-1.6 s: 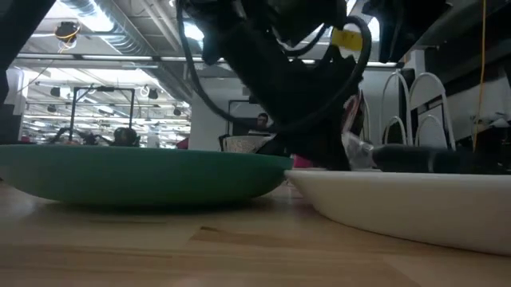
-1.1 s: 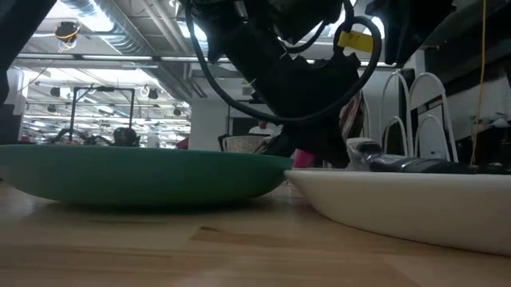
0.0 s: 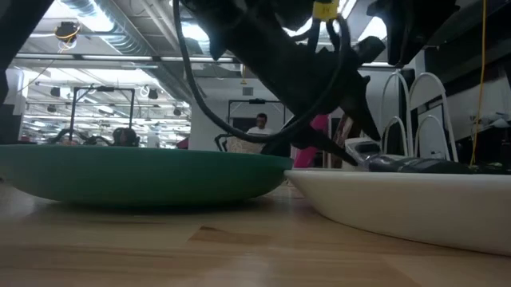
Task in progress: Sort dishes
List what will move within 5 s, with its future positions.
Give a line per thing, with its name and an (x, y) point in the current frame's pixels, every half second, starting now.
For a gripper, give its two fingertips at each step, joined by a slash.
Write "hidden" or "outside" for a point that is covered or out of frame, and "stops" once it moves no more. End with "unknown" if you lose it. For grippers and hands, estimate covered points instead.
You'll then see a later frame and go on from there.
green plate: (140, 175) (158, 175) (173, 175) (176, 175) (178, 175) stops
white plate: (447, 209) (447, 209) (447, 209) (447, 209) (447, 209) (447, 209) (448, 206) (453, 204) (459, 206) stops
dish brush with dark handle: (417, 161) (417, 161) (417, 161) (417, 161) (417, 161) (417, 161) (418, 157) (413, 151) (381, 133) (297, 84) (219, 42)
robot's left gripper: (376, 141)/(355, 162) (387, 142)/(362, 164) (391, 152)/(367, 174) (399, 137)/(377, 161) (369, 118)/(353, 141) (263, 112)/(253, 130) (225, 104)/(216, 115) (225, 104)/(216, 115) (225, 104)/(215, 115) (176, 75)/(167, 83) (142, 28)/(143, 28)
robot's right gripper: (404, 64)/(394, 64) (403, 64)/(393, 64) (401, 64)/(391, 64) (412, 63)/(401, 64) (441, 71)/(419, 70) (431, 115)/(405, 109) (415, 158)/(391, 153) (406, 180)/(384, 176) (384, 165)/(368, 161) (305, 103)/(295, 98) (220, 49)/(219, 44)

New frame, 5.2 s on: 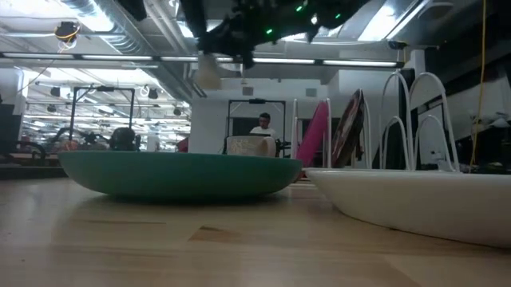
dish brush with dark handle: (198, 30) (157, 81) (136, 125) (114, 170) stops
robot's left gripper: (143, 22)/(146, 21) (146, 22)/(149, 21) (147, 22)/(149, 21) (147, 22)/(149, 21) (148, 21)/(148, 21) (148, 21)/(147, 22) (149, 21)/(148, 22) (160, 16)/(159, 15) (193, 14)/(186, 9) (235, 73)/(208, 82) (301, 119)/(273, 149)
robot's right gripper: (199, 42)/(199, 38) (157, 97)/(158, 93) (156, 137)/(157, 131) (157, 135)/(159, 128) (166, 101)/(166, 95) (249, 82)/(240, 81) (443, 68)/(421, 71) (482, 42)/(469, 45) outside/(500, 134) outside outside

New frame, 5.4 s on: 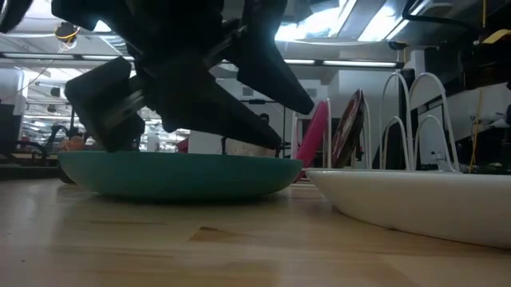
green plate: (180, 175) (182, 170) (186, 167) (187, 175) stops
white plate: (459, 206) (457, 207) (453, 210) (447, 196) (443, 166) (438, 168) (411, 151) (389, 141) (376, 136) (344, 72) (331, 5)
robot's left gripper: (309, 114)/(280, 145) (311, 117)/(284, 147) (327, 177)/(297, 215) (330, 174)/(300, 212) (333, 166)/(309, 203) (331, 163)/(305, 202) (305, 125)/(284, 168) (256, 99)/(240, 138) (204, 76)/(190, 117) (169, 32)/(164, 75) (171, 19)/(172, 49)
robot's right gripper: outside outside outside outside (493, 119)/(490, 143) (490, 119)/(490, 133) (471, 96)/(472, 109) (427, 97)/(428, 109) (421, 97)/(421, 108) (371, 16)/(370, 27) outside

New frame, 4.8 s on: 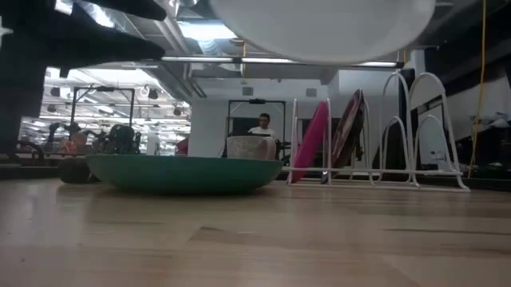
white plate: (322, 6) (346, 2) (352, 28) (359, 53) (365, 77) (368, 96) (370, 115) (371, 127) (371, 127) (376, 128) (382, 130)
white wire dish rack: (378, 136) (378, 136) (385, 136) (392, 136) (397, 135) (392, 134) (387, 133) stops
dark red floral plate: (344, 136) (344, 136) (348, 136) (352, 136) (354, 135) (350, 135) (346, 134) stops
robot's left gripper: (168, 17)/(167, 50) (182, 38)/(185, 63) (197, 58)/(202, 80) (199, 68)/(206, 88) (199, 71)/(206, 89) (199, 71)/(206, 89) (199, 72)/(206, 90) (199, 75)/(205, 94) stops
robot's right gripper: outside outside outside (382, 23)/(386, 21) (369, 54)/(372, 52) (364, 80)/(367, 78) (374, 92)/(377, 91) (371, 94)/(380, 89) (374, 94)/(380, 90) (357, 76)/(364, 73) (344, 53)/(351, 51)

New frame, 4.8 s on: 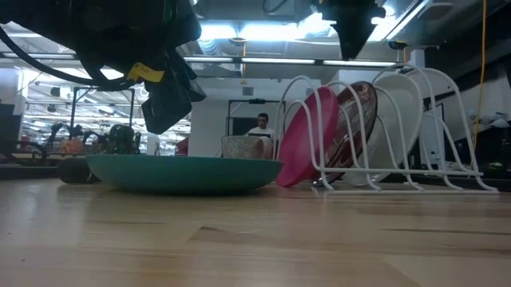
green plate: (184, 175) (169, 175) (148, 174) (134, 174) (134, 174) (138, 144) (143, 115) (147, 90) (151, 81) (142, 66) (142, 59)
robot's left gripper: (199, 77)/(205, 96) (191, 113)/(190, 133) (188, 111)/(184, 131) (141, 91)/(116, 98) (99, 133)/(71, 143) (117, 181)/(100, 198) (147, 165)/(146, 166) (181, 52)/(181, 52) (191, 49)/(191, 49) (200, 28)/(200, 28) (205, 19)/(205, 19)
robot's right gripper: (348, 61)/(355, 59) (341, 43)/(345, 43) (343, 4)/(342, 7) outside outside outside outside (261, 14)/(279, 28) (234, 20)/(254, 36) (233, 35)/(254, 49) (222, 44)/(236, 54)

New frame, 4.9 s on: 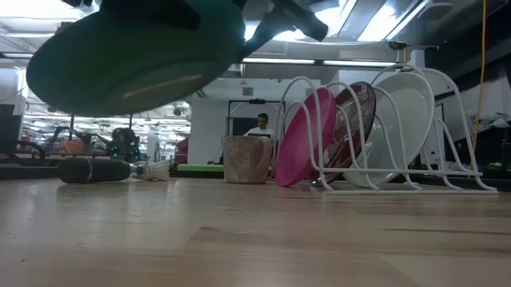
green plate: (136, 54) (169, 76) (213, 97) (291, 11) (333, 5) (362, 14) (380, 32) (375, 45) (369, 56) (366, 62) (375, 52)
white plate: (386, 130) (386, 130) (386, 130) (386, 130) (386, 130) (386, 130) (386, 130) (386, 130) (398, 129) (410, 128) (416, 128)
white wire dish rack: (384, 132) (384, 132) (384, 132) (384, 132) (384, 132) (384, 132) (384, 132) (384, 132) (394, 132) (405, 131) (410, 130)
pink plate: (305, 137) (305, 137) (305, 137) (305, 137) (305, 137) (305, 137) (305, 137) (305, 137) (315, 136) (326, 134) (330, 133)
dark red floral plate: (343, 134) (343, 134) (343, 134) (343, 134) (343, 134) (343, 134) (343, 134) (343, 134) (355, 133) (367, 132) (373, 131)
robot's left gripper: (204, 19)/(204, 19) (214, 33)/(217, 34) outside outside (215, 26)/(224, 35) (222, 69)/(231, 81) (219, 87)/(228, 98) (216, 94)/(225, 105) (214, 97)/(223, 107) (241, 100)/(247, 112) (256, 95)/(261, 106)
robot's right gripper: (220, 42)/(239, 55) (232, 46)/(233, 46) (267, 58)/(267, 58) outside outside outside outside (396, 4)/(396, 4) (379, 20)/(379, 20) (375, 24)/(375, 24) (389, 13)/(389, 13)

